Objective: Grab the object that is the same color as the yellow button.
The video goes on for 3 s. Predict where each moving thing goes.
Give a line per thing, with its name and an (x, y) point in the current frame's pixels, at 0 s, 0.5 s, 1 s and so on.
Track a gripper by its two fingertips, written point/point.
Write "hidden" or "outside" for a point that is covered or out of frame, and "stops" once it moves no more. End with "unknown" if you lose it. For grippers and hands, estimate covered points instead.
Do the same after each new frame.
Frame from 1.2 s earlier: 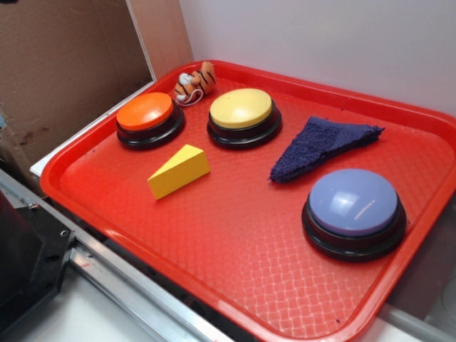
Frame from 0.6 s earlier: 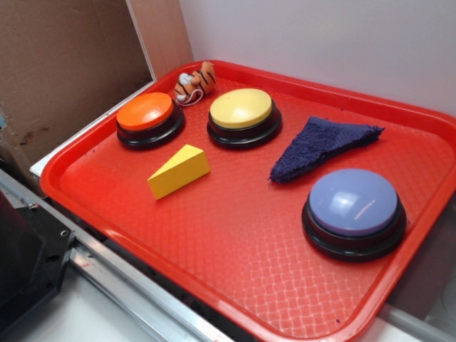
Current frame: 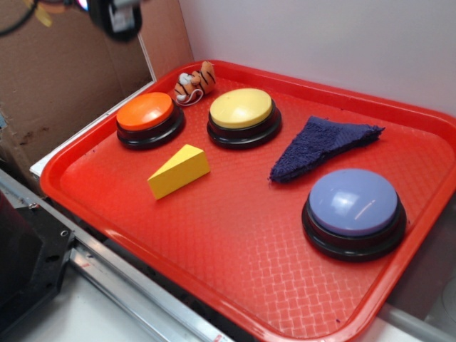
yellow wedge block: (180, 172) (180, 172) (180, 172) (180, 172) (180, 172) (178, 156) (166, 93)
robot's right gripper: (96, 6)/(127, 27) (159, 92)/(181, 114) (146, 145)/(166, 167) (149, 158)/(171, 178) (165, 178)/(187, 199) (171, 185)/(183, 197) (159, 119)/(170, 127)

